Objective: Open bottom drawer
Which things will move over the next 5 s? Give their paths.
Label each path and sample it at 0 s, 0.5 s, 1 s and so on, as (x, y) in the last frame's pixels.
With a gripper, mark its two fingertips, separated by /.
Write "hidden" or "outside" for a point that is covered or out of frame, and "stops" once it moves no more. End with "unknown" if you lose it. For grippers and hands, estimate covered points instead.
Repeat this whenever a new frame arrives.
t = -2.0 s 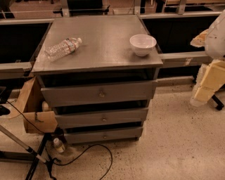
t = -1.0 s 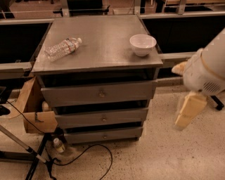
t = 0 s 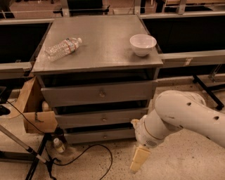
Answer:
robot gripper with yellow fingers: (133, 171)/(132, 122) (131, 169)/(131, 122) (127, 163)/(127, 122) (114, 151)/(118, 119) (106, 147)/(112, 119) (103, 148)/(109, 121) (104, 150)/(111, 124) (106, 153)/(113, 128) (107, 153)/(115, 130) (107, 152)/(115, 129) (107, 149)/(114, 127)

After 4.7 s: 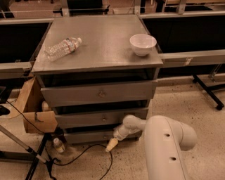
grey wooden drawer with knob: (104, 134) (104, 134) (104, 134) (104, 134) (104, 136) (104, 137) (104, 138) stops
robot gripper with yellow fingers: (107, 151)/(114, 128) (107, 148)/(114, 126) (106, 144)/(113, 126) (106, 140)/(112, 128) (108, 141)/(111, 131) (109, 141)/(111, 133) (110, 142)/(111, 135) (109, 145)/(114, 134) (109, 151)/(117, 131) (110, 156)/(118, 135) (110, 155)/(118, 138)

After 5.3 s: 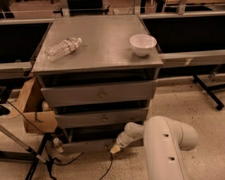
grey wooden drawer with knob: (104, 139) (105, 141) (105, 142) (105, 142) (105, 143) (105, 143) (105, 143) (105, 143) (105, 144) stops
robot gripper with yellow fingers: (111, 152)/(117, 140) (114, 149)/(117, 142) (115, 149)/(117, 143) (116, 149)/(117, 144) (115, 152)/(118, 143) (115, 157)/(120, 142) (116, 164)/(123, 141) (117, 165)/(123, 141) (117, 165)/(124, 142) (118, 165)/(124, 144) (121, 161)/(123, 149)

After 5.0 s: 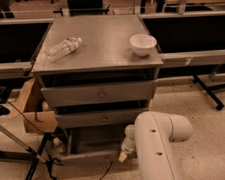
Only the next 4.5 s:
robot gripper with yellow fingers: (121, 161)/(123, 149) (122, 161)/(124, 154) (123, 163)/(124, 155) (122, 176)/(128, 153) (123, 178)/(129, 154) (126, 172)/(128, 157) (128, 165)/(127, 161) (128, 164)/(127, 160) (129, 164)/(128, 160) (126, 169)/(129, 154)

